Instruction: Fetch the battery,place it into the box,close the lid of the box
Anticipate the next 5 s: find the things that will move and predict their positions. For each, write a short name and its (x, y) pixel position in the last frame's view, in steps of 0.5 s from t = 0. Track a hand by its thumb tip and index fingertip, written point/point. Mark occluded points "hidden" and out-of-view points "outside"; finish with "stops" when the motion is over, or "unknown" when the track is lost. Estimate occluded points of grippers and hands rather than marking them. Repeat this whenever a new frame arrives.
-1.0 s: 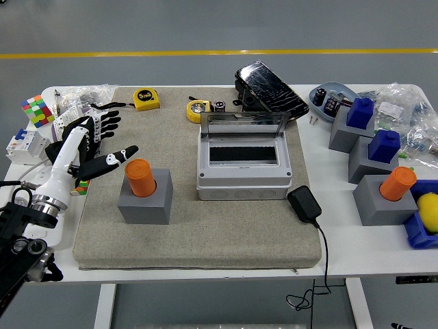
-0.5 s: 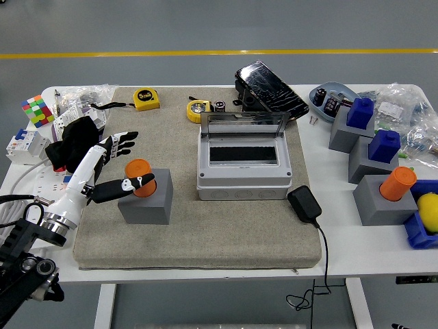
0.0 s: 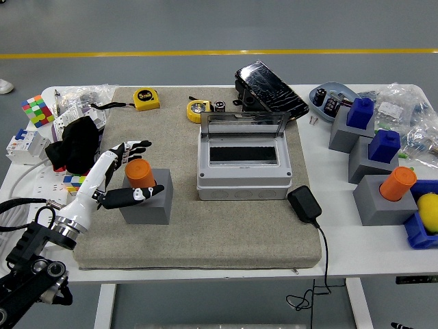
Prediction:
orange cylinder battery: (140, 178) (140, 178) (139, 179) (156, 170) (202, 144) (236, 149) (249, 149) (244, 155) (252, 158) (256, 160) (257, 161)
left robot hand: (163, 188)/(151, 143) (169, 186)/(157, 147) (167, 171)/(148, 157) (187, 161)/(162, 158) (240, 158)/(221, 135) (271, 174)/(264, 130) (280, 175)/(280, 129) (274, 174)/(292, 136) (293, 161)/(311, 109) (268, 125)/(266, 80) (264, 157)/(259, 114)

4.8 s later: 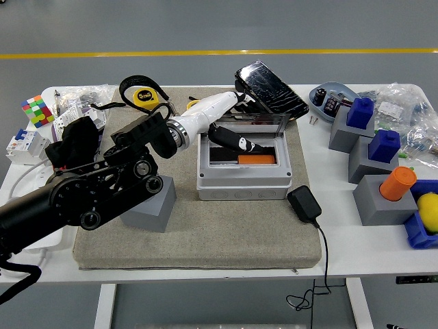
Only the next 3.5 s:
tinted transparent box lid: (244, 125) (246, 140) (244, 153) stops
left robot hand: (263, 150)/(256, 104) (267, 168)/(263, 130) (264, 157)/(264, 120) (195, 74)/(182, 41) (106, 58)/(92, 37) (36, 48)/(21, 36) (45, 52)/(29, 39) (52, 55)/(36, 41)
right robot hand: (383, 328)/(387, 326) (383, 328)/(387, 328) (383, 328)/(387, 328) (385, 328)/(390, 324) (386, 328)/(392, 321) stops

